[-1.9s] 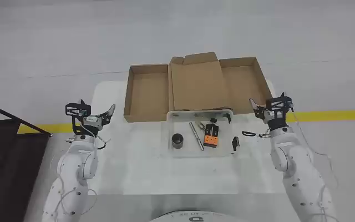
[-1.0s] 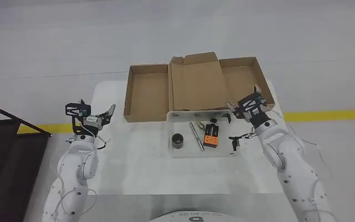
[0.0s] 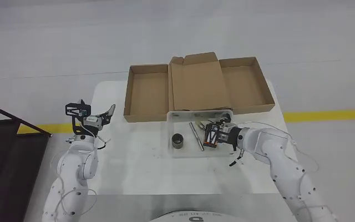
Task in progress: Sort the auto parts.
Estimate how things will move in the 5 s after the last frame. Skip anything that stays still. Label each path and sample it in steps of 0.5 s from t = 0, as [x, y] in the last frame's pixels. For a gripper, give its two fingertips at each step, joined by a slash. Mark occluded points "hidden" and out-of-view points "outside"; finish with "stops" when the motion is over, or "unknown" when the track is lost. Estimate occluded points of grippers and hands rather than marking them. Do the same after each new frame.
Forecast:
orange and black switch: [211, 134] [211, 134] [211, 134] [212, 134] [218, 121] [224, 107] [228, 97] [231, 92] [235, 93] stops
left gripper: [82, 100]/[114, 105] [82, 100]/[114, 105] [82, 100]/[114, 105] [82, 100]/[114, 105] [82, 100]/[114, 105] [82, 100]/[114, 105] [82, 100]/[114, 105] [82, 100]/[114, 105] [80, 100]/[113, 105] [75, 100]/[110, 105] [71, 101]/[107, 105]
right gripper: [204, 144]/[209, 120] [204, 149]/[205, 127] [206, 149]/[206, 131] [208, 147]/[209, 135] [215, 131]/[218, 119] [221, 115]/[226, 104] [224, 99]/[231, 92] [224, 90]/[235, 85] [224, 93]/[237, 84] [220, 102]/[237, 87] [217, 112]/[237, 89]

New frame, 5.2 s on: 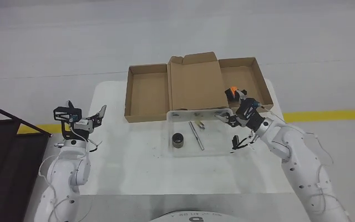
dark metal cylinder: [177, 140] [177, 140] [177, 140] [177, 140] [177, 140] [177, 140] [177, 140] [177, 140] [177, 140] [179, 142] [170, 131]
left gripper: [69, 101]/[105, 105] [75, 101]/[112, 111] [137, 112]/[156, 136] [154, 113]/[170, 139] [170, 121]/[180, 145] [173, 124]/[181, 145] [176, 126]/[182, 145] [179, 129]/[182, 145] [179, 133]/[181, 144] [180, 135]/[183, 145] [170, 125]/[174, 134]
right gripper: [215, 115]/[237, 90] [215, 115]/[237, 90] [215, 115]/[237, 90] [215, 115]/[237, 90] [215, 115]/[237, 91] [216, 113]/[235, 92] [216, 111]/[232, 93] [217, 110]/[230, 94] stops

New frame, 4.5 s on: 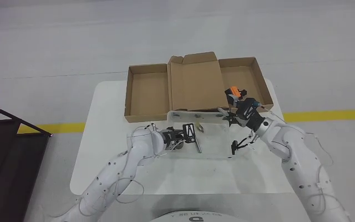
dark metal cylinder: [179, 142] [170, 131] [161, 120] [151, 104] [153, 105] [152, 106] stops
left gripper: [180, 135]/[183, 145] [170, 125]/[174, 134] [161, 115]/[165, 124] [149, 99]/[155, 107] [150, 98]/[156, 105] [145, 91]/[158, 103] [148, 92]/[164, 110] [162, 105]/[175, 130] [189, 115]/[195, 141] [198, 120]/[204, 145] [197, 119]/[204, 143]

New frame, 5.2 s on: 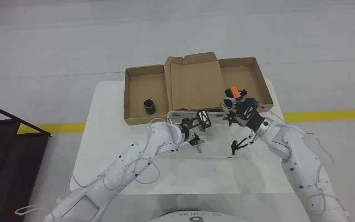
small brass fitting: [201, 127] hidden hidden [203, 127] [203, 127] [203, 127] [204, 127] [205, 129] [208, 129] [188, 113] [159, 101]
left gripper: [197, 119]/[205, 142] [197, 120]/[205, 142] [198, 120]/[206, 143] [198, 119]/[207, 136] [198, 119]/[206, 138] [198, 119]/[207, 140] [201, 122]/[206, 134] [204, 126]/[206, 130] [206, 126]/[209, 131] [186, 110]/[189, 115] [157, 98]/[160, 103]

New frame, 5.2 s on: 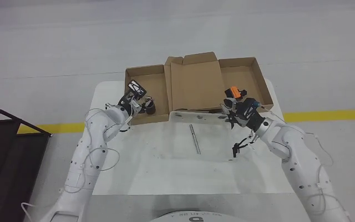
small brass fitting: [150, 100] [160, 109] stops
left gripper: [148, 97]/[151, 102] [140, 90]/[157, 107] stops
right gripper: [221, 104]/[225, 99] [218, 107]/[225, 97] [209, 114]/[218, 101] [197, 129]/[205, 110] [194, 132]/[197, 125] [191, 138]/[194, 129] [189, 138]/[192, 130] [189, 138]/[192, 130] [189, 136]/[192, 131] [190, 135]/[192, 131] [188, 134]/[189, 130]

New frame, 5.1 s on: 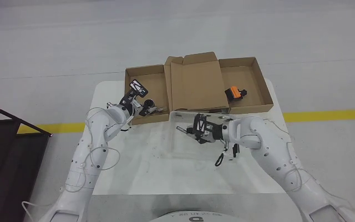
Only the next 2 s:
silver metal rod: [190, 134] [214, 105] [225, 99] [236, 93] [242, 89]
right gripper: [187, 134]/[189, 129] [214, 103]/[215, 98] [224, 97]/[226, 92] [234, 91]/[237, 85] [240, 87]/[243, 82]

